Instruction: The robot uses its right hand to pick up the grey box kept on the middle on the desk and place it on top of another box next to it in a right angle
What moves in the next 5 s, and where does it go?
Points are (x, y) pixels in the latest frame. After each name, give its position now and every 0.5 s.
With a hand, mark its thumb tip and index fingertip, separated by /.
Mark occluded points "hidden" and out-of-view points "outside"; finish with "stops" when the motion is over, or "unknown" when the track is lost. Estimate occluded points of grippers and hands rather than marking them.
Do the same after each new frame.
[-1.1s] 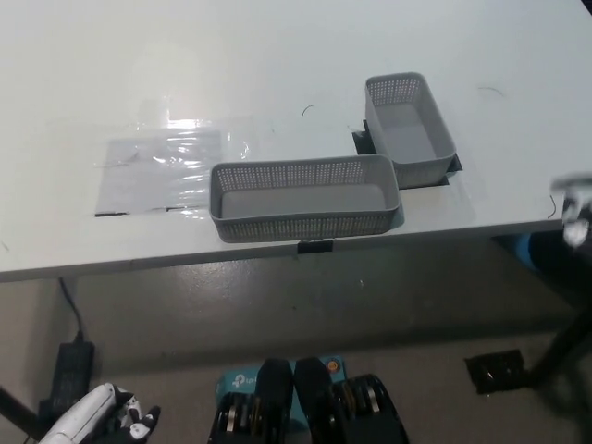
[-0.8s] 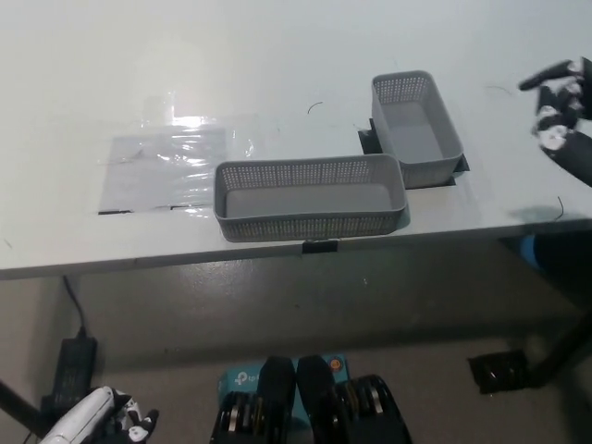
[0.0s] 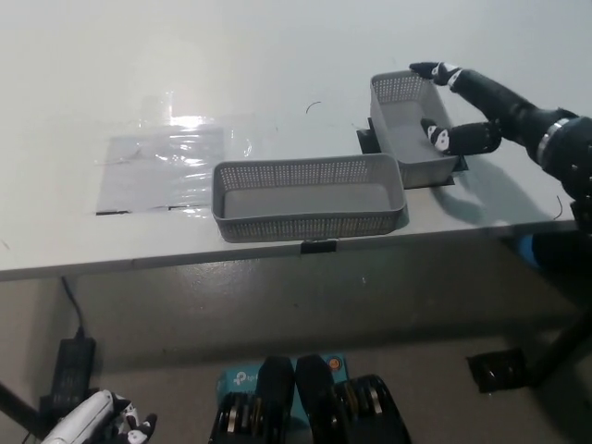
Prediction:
small grey perforated basket: (413, 130) (417, 125) (428, 111) (436, 113) (437, 106) (433, 77) (372, 54) (337, 116) (340, 165) (350, 162) (340, 164)
left robot hand: (153, 415)/(129, 402) (156, 413)/(130, 401) (161, 412)/(131, 398) (159, 414)/(131, 400) (158, 418)/(130, 404) (152, 426)/(122, 413) (151, 418)/(122, 406) (152, 409)/(124, 397) (152, 403)/(126, 391) stops
right robot hand: (424, 120)/(410, 67) (421, 186)/(402, 142) (413, 188)/(403, 156) (422, 174)/(407, 145) (417, 164)/(403, 130) (408, 136)/(398, 98) (352, 125)/(343, 81) (319, 173)/(309, 136) (320, 201)/(310, 181) (328, 203)/(318, 183) (322, 216)/(306, 194)

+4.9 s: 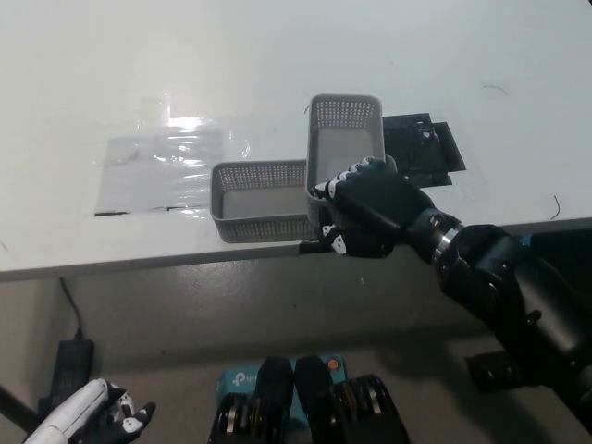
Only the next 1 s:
small grey perforated basket: (346, 164) (315, 166) (311, 166)
right robot hand: (324, 210)/(312, 191) (317, 241)/(283, 203) (320, 235)/(280, 179)

